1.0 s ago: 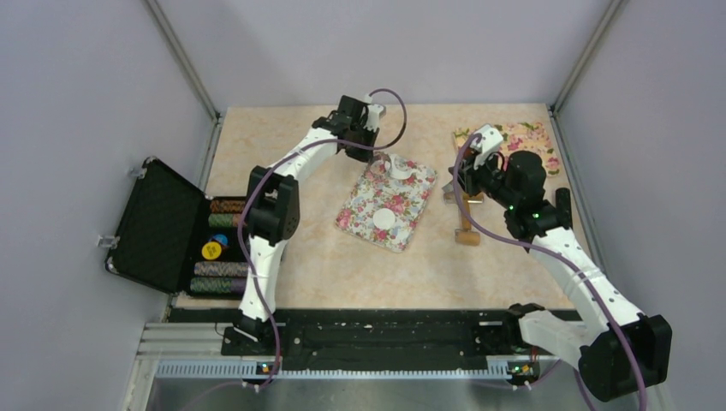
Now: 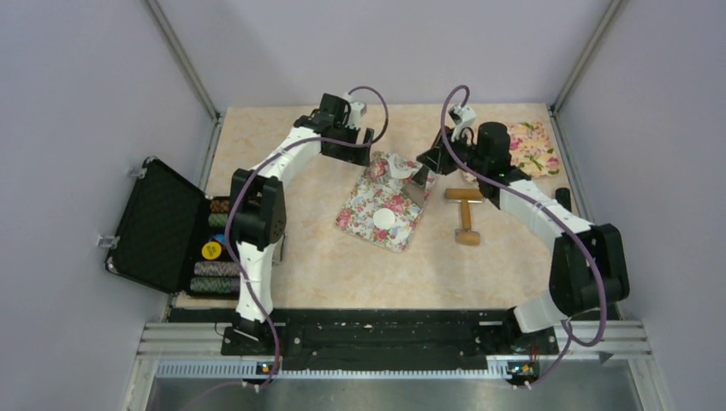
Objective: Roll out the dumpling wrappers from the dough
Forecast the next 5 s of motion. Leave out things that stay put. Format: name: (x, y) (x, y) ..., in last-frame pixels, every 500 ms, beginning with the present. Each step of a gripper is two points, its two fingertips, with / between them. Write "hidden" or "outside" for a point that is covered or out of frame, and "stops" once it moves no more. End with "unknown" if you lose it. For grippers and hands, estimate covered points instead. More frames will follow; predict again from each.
round white dough wrapper: (385, 218) (385, 218) (385, 218) (383, 219) (383, 219) (383, 219) (381, 220) (381, 219) (397, 201) (454, 170) (514, 155)
metal scraper with wooden handle: (424, 173) (413, 178) (412, 177) (412, 180) (412, 184) (411, 188) (409, 191) (409, 192) (428, 178) (490, 154) (548, 144)
robot's left gripper: (344, 158)/(368, 164) (339, 185)/(359, 190) (349, 190)/(356, 192) (355, 192)/(356, 192) stops
robot's right gripper: (419, 157)/(422, 156) (408, 166)/(410, 165) (406, 164)/(408, 163) (407, 167)/(409, 166) (404, 175)/(406, 175) (404, 180)/(405, 180) (402, 181)/(403, 181) (399, 183)/(400, 184) (413, 171)/(413, 172) (491, 135)/(492, 136) (558, 129)/(560, 130)

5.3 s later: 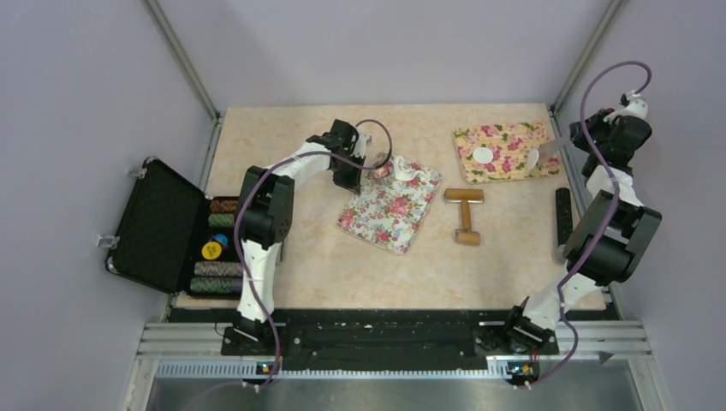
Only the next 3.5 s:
metal scraper with wooden handle: (560, 143) (547, 131) (543, 129) hidden hidden hidden (498, 261) (498, 261)
robot's left gripper: (359, 193)/(359, 193) (358, 193)/(359, 193) (345, 189)/(361, 193) (318, 184)/(343, 194) (278, 208)/(302, 214) (276, 215)/(300, 223) (271, 209)/(296, 218) (250, 200)/(282, 208)
robot's right gripper: (571, 125)/(575, 127) (552, 104)/(555, 105) (530, 123)/(534, 122) (509, 173)/(513, 171) (503, 219)/(508, 215) (483, 263)/(502, 229) (473, 247)/(498, 211) (511, 184)/(553, 181)

